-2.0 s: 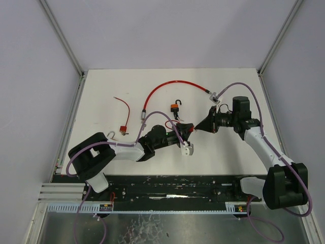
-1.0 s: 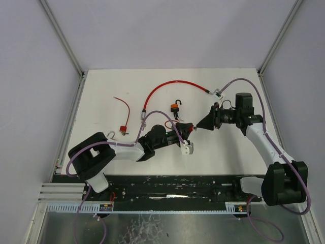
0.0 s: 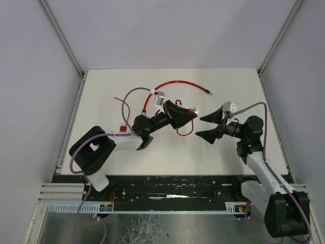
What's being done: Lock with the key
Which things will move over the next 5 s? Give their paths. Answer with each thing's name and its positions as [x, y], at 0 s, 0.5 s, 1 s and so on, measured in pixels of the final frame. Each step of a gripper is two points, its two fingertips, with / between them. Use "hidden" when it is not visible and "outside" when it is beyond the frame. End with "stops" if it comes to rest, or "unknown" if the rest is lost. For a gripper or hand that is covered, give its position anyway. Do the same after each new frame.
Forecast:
red cable padlock: [187, 121] [190, 120] [190, 119] [192, 119] [193, 120] [193, 120] [192, 117] [189, 111] [187, 106] [186, 125] [183, 125]
small silver key: [196, 111] [198, 108] [198, 107] [200, 106] [202, 106] [202, 106] [200, 105] [196, 105] [193, 104] [199, 125] [198, 126]
robot's left gripper: [196, 112]/[197, 113] [198, 108]/[198, 110] [199, 107]/[200, 108] [201, 107]/[201, 108] [203, 108]/[204, 109] [203, 108]/[203, 109] [204, 108]/[205, 109] [202, 110]/[202, 111] [193, 103]/[194, 105] [198, 124]/[198, 127] [197, 123]/[197, 126]
robot's right gripper: [196, 133]/[200, 119] [194, 127]/[196, 121] [193, 125]/[193, 125] [192, 124]/[192, 124] [192, 125]/[192, 125] [196, 125]/[196, 125] [196, 125]/[196, 125] [196, 124]/[197, 121] [200, 129]/[204, 116] [199, 125]/[202, 115] [198, 124]/[200, 120]

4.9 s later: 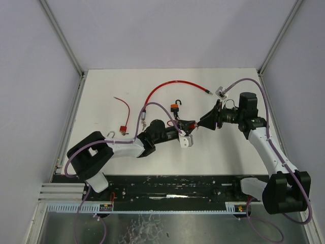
red cable padlock: [183, 125] [182, 125] [181, 125] [180, 124] [181, 125] [181, 127] [182, 129] [184, 134] stops
small silver key: [198, 126] [198, 126] [196, 126] [196, 126] [194, 127] [193, 129] [194, 133] [195, 138] [196, 140] stops
robot's left gripper: [197, 123]/[197, 126] [197, 123]/[197, 126] [194, 123]/[195, 126] [193, 122]/[193, 124] [194, 123]/[195, 125] [192, 128]/[192, 130] [194, 130]/[194, 132] [196, 136]/[195, 138] stops
robot's right gripper: [198, 124]/[200, 120] [198, 124]/[198, 123] [196, 125]/[196, 125] [195, 124]/[195, 124] [198, 125]/[198, 125] [198, 128]/[200, 122] [199, 139]/[200, 127] [199, 143]/[198, 134] [197, 144]/[196, 138] [197, 142]/[196, 139] [196, 141]/[196, 139]

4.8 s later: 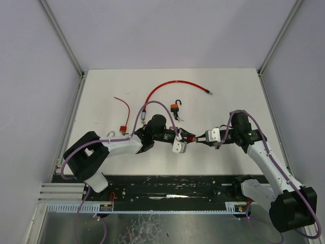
red cable padlock: [185, 136] [186, 137] [193, 133] [191, 135] [190, 136] [191, 133] [191, 133] [189, 129] [182, 118] [182, 116] [185, 116]
small silver key: [197, 140] [198, 141] [201, 137] [199, 140] [198, 141] [200, 137] [200, 137] [197, 130] [190, 112] [187, 102] [189, 100]
robot's left gripper: [197, 138]/[197, 141] [198, 139]/[197, 141] [202, 137]/[201, 140] [202, 142]/[200, 144] [199, 140]/[198, 143] [201, 137]/[200, 139] [201, 136]/[200, 139] [200, 134]/[200, 136] [191, 113]/[192, 115] [188, 102]/[189, 104] [192, 103]/[192, 104]
robot's right gripper: [197, 142]/[196, 139] [198, 143]/[197, 140] [202, 138]/[202, 136] [203, 137]/[203, 136] [204, 140]/[203, 132] [200, 140]/[199, 135] [200, 137]/[200, 136] [200, 140]/[199, 132] [202, 131]/[205, 117] [191, 127]/[192, 116] [188, 123]/[189, 121]

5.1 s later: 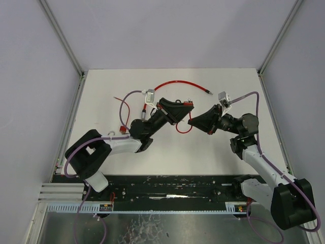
robot's left gripper: [192, 103]/[192, 104] [194, 102]/[195, 103] [197, 102]/[197, 103] [198, 102]/[199, 103] [199, 103]/[199, 104] [197, 103]/[197, 104] [194, 102]/[195, 104] [192, 101]/[193, 104] [193, 105]/[194, 106] [196, 105]/[196, 106] [193, 103]/[193, 104]
robot's right gripper: [188, 122]/[188, 122] [188, 121]/[188, 121] [189, 120]/[189, 120] [192, 120]/[192, 120] [194, 119]/[194, 119] [194, 119]/[194, 119] [193, 119]/[193, 119] stops

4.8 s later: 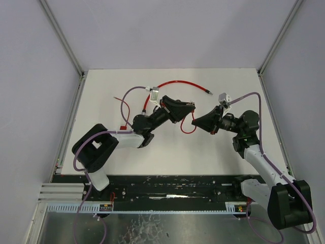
red cable padlock: [189, 118] [189, 117] [189, 116] [190, 117] [193, 119] [195, 120] [195, 121] [196, 122] [196, 121] [194, 115] [196, 113]
small silver key: [192, 103] [192, 101] [191, 99] [194, 101] [196, 104] [197, 106] [197, 107] [197, 108] [195, 108] [191, 101] [193, 100]
robot's left gripper: [194, 103]/[194, 104] [193, 100]/[194, 101] [193, 100]/[193, 101] [198, 104]/[198, 105] [198, 104]/[199, 107] [194, 101]/[196, 106] [198, 108]/[199, 111] [200, 110]/[201, 112] [199, 109]/[199, 111] [194, 102]/[194, 103] [197, 89]/[198, 91]
robot's right gripper: [193, 122]/[193, 122] [192, 120]/[192, 120] [193, 121]/[193, 118] [192, 119]/[193, 117] [195, 118]/[195, 118] [195, 120]/[195, 119] [195, 121]/[195, 121] [195, 122]/[196, 121] [195, 125]/[196, 118] [201, 122]/[203, 113] [204, 121]/[206, 106]

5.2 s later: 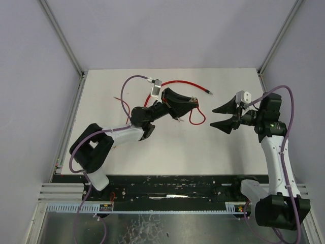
red cable padlock: [197, 112] [201, 120] [205, 110] [211, 118] [210, 116] [209, 116] [210, 116] [212, 118] [206, 118] [199, 119] [193, 119]
small silver key: [194, 99] [200, 108] [201, 97] [209, 105] [207, 103] [208, 102] [210, 103] [213, 107] [208, 108] [204, 115] [202, 120]
robot's left gripper: [197, 99]/[197, 101] [203, 109]/[203, 110] [205, 98]/[205, 99] [211, 105]/[211, 106] [210, 103]/[211, 105] [210, 103]/[211, 104] [213, 101]/[213, 103] [215, 106]/[215, 108] [212, 110]/[213, 112] [207, 109]/[207, 111] [202, 121]/[202, 124]
robot's right gripper: [210, 125]/[212, 112] [209, 129]/[211, 117] [210, 126]/[212, 114] [211, 122]/[213, 113] [211, 118]/[211, 118] [208, 119]/[208, 119] [211, 117]/[211, 117] [210, 119]/[211, 117] [210, 122]/[215, 111] [211, 127]/[215, 114] [210, 136]/[213, 119]

